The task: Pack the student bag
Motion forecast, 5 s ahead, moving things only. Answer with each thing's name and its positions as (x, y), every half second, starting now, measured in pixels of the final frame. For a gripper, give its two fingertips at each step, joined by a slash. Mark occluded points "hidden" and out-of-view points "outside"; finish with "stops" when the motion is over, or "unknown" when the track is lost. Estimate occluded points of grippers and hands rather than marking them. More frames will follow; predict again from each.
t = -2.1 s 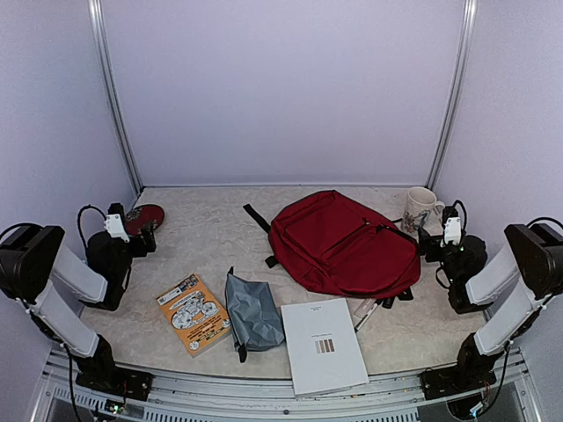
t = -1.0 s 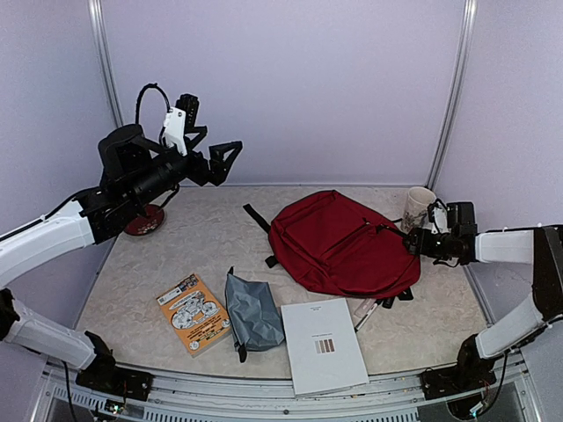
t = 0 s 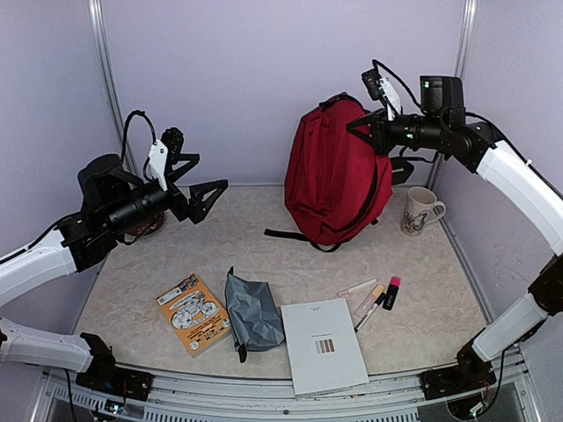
red backpack: (338, 171) (321, 193) (304, 214) (291, 227) (283, 214) (273, 201) (274, 202) (276, 201) (279, 201) (279, 209) (277, 221)
robot's left gripper: (199, 158)/(226, 183) (219, 184)/(239, 219) (220, 172)/(241, 210) (234, 198)/(246, 231) (243, 203)/(244, 204) (231, 185)/(232, 185) (237, 190)/(237, 190) (242, 195)/(243, 195) (236, 191)/(237, 192) (239, 189)/(251, 214) (245, 139)/(256, 172)
robot's right gripper: (347, 128)/(347, 128) (323, 185)/(323, 185) (329, 216)/(329, 216) (328, 223)/(328, 223) (327, 178)/(341, 148) (277, 206)/(281, 198) (247, 189)/(258, 181) (252, 175)/(252, 175) (311, 156)/(311, 156) (334, 162)/(334, 162) (310, 178)/(310, 178)

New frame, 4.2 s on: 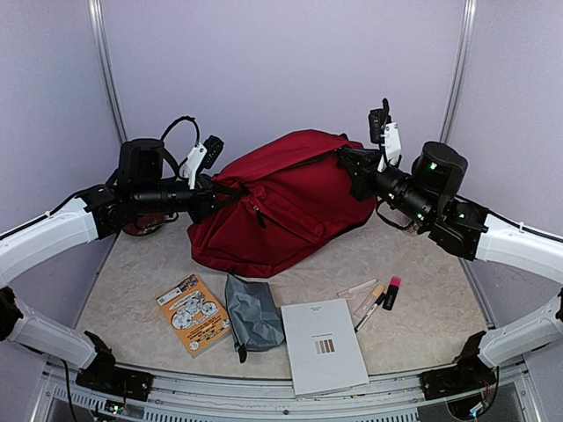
red backpack: (281, 202) (278, 214) (276, 226) (274, 232) (271, 229) (267, 212) (270, 204) (282, 203) (295, 202) stops
grey pencil pouch: (252, 314) (253, 315) (253, 315) (253, 316) (253, 316) (253, 316) (257, 315) (260, 312) (264, 308) stops
robot's left gripper: (237, 193)/(238, 193) (239, 185)/(247, 223) (280, 164)/(294, 193) (292, 181)/(297, 189) (281, 177)/(282, 178) (235, 151)/(235, 151) (221, 164)/(225, 169) (234, 126)/(259, 165) (266, 135)/(289, 172) (254, 118)/(278, 154) (243, 110)/(268, 146)
robot's right gripper: (340, 151)/(340, 151) (319, 169)/(319, 169) (308, 179)/(308, 179) (306, 179)/(306, 179) (315, 179)/(315, 179) (357, 183)/(357, 183) (351, 155)/(351, 155) (337, 134)/(337, 134) (322, 162)/(322, 162) (325, 167)/(325, 167) (326, 167)/(326, 167)

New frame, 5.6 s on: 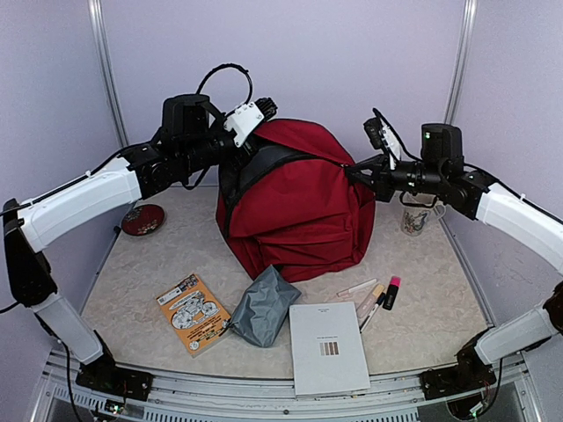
red backpack: (296, 200) (288, 197) (261, 195) (225, 195) (230, 198) (231, 211) (231, 223) (230, 228) (231, 242) (234, 274) (234, 280)
large white book: (328, 348) (328, 348) (328, 348) (328, 348) (328, 348) (328, 348) (313, 345) (303, 332) (299, 325) (300, 328) (300, 330)
grey pencil pouch: (264, 308) (264, 308) (261, 309) (258, 311) (258, 312) (258, 312) (250, 313) (241, 316) (240, 316) (239, 316) hidden
robot's left gripper: (260, 133)/(260, 133) (256, 132)/(257, 132) (246, 128)/(246, 128) (229, 100)/(229, 100) (218, 101)/(218, 101) (219, 128)/(220, 128) (223, 144)/(223, 144) (225, 148)/(225, 148) (218, 150)/(234, 161) (246, 213)/(260, 256) (267, 298)/(265, 351)
robot's right gripper: (349, 171)/(349, 171) (364, 195)/(364, 195) (368, 206)/(369, 205) (376, 202)/(386, 196) (345, 264)/(361, 259) (345, 337)/(357, 335) (335, 328)/(339, 328) (316, 302)/(319, 303) (305, 291)/(310, 291) (309, 296)/(315, 295) (314, 305)/(321, 305)

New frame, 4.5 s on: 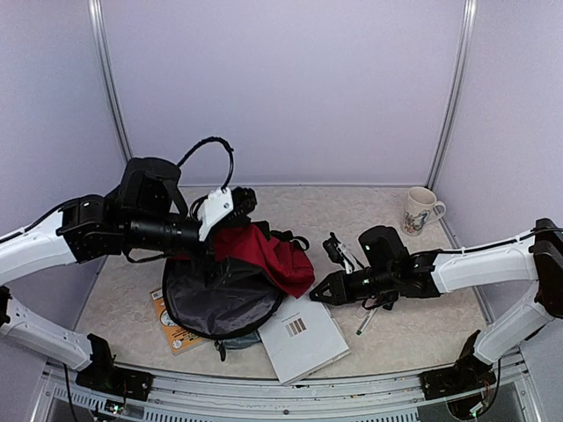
red backpack: (234, 276) (234, 280) (234, 285) (234, 286) (233, 285) (229, 283) (228, 285) (231, 288) (237, 294) (236, 281) (234, 268)
large white book: (300, 328) (300, 330) (299, 332) (298, 332) (295, 329) (292, 326) (302, 319) (324, 310) (351, 296) (354, 275) (355, 253)
robot's left gripper: (249, 222)/(260, 268) (270, 303)/(267, 355) (267, 331)/(260, 365) (272, 333)/(268, 356) (269, 332)/(265, 354) (264, 330)/(260, 352) (274, 324)/(275, 350) (286, 316)/(290, 347) (281, 305)/(284, 353) (244, 325)/(244, 364) (255, 299)/(256, 300)
robot's right gripper: (310, 297)/(316, 296) (315, 305)/(321, 305) (317, 312)/(325, 311) (320, 330)/(337, 330) (308, 325)/(323, 328) (307, 317)/(319, 320) (303, 315)/(314, 316) (329, 310)/(334, 311) (357, 295)/(361, 296) (357, 285)/(362, 285) (365, 261)/(369, 260)

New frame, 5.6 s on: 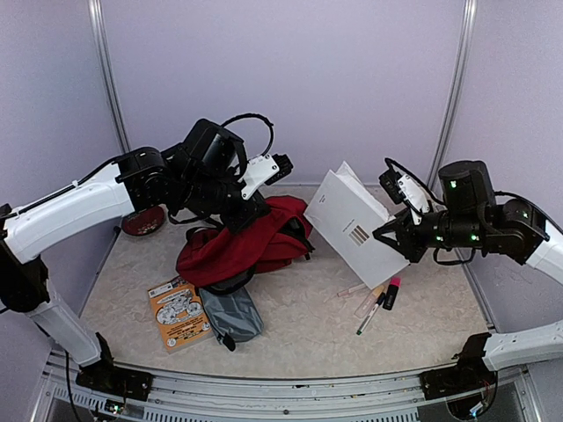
red backpack: (244, 243) (249, 232) (259, 229) (264, 236) (268, 241) (270, 243) (269, 240) (268, 247) (268, 250) (268, 251) (268, 255)
large white book: (359, 226) (363, 221) (351, 220) (330, 230) (306, 241) (289, 254) (284, 271) (286, 273) (287, 272) (286, 272) (277, 267)
robot's left gripper: (265, 206)/(268, 212) (268, 200)/(269, 201) (267, 182)/(268, 183) (269, 174)/(272, 178) (282, 191)/(283, 192) (273, 165)/(274, 166) (276, 177)/(277, 178) (270, 188)/(272, 189) (271, 193)/(272, 193) (277, 199)/(278, 200) (283, 202)/(284, 202)
robot's right gripper: (375, 233)/(378, 229) (389, 233)/(392, 229) (372, 235)/(374, 231) (360, 262)/(362, 257) (333, 286)/(334, 281) (318, 261)/(319, 257) (299, 278)/(303, 246) (262, 314)/(268, 270) (333, 283)/(352, 281) (321, 280)/(334, 290) (308, 268)/(315, 277)

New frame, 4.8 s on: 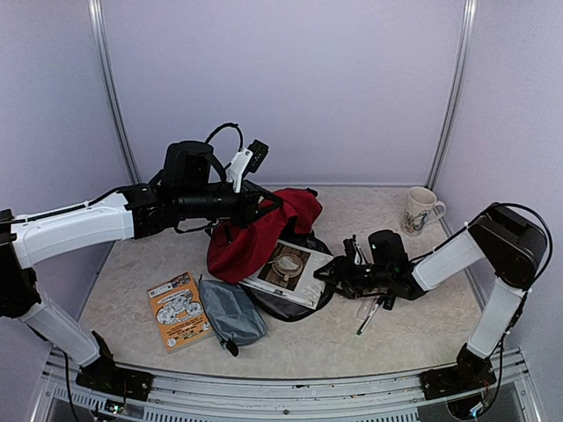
red backpack: (268, 251) (268, 258) (283, 256) (288, 252) (304, 258) (309, 262) (305, 262) (304, 263) (306, 262) (313, 256) (314, 254)
large white book: (284, 272) (269, 262) (285, 261) (316, 257) (330, 290) (333, 299) (327, 299) (324, 300) (324, 294) (342, 268) (331, 252)
white pen with black cap: (371, 314) (371, 314) (371, 314) (371, 314) (377, 317) (382, 319) stops
robot's left gripper: (279, 201)/(281, 202) (292, 206)/(293, 207) (284, 189)/(285, 190) (294, 185)/(295, 185) (332, 183)/(333, 183) (313, 185)/(314, 186) (306, 187)/(307, 187) (308, 189)/(309, 189) (308, 188)/(309, 189) (319, 178)/(320, 179) (328, 190)/(329, 190)
robot's right gripper: (314, 275)/(324, 285) (303, 265)/(306, 271) (326, 260)/(328, 263) (363, 260)/(364, 263) (376, 239)/(376, 239) (376, 225)/(399, 238) (365, 284)/(384, 287) (359, 297)/(371, 297) (363, 295)/(368, 299) (381, 278)/(383, 290) (357, 253)/(363, 264)

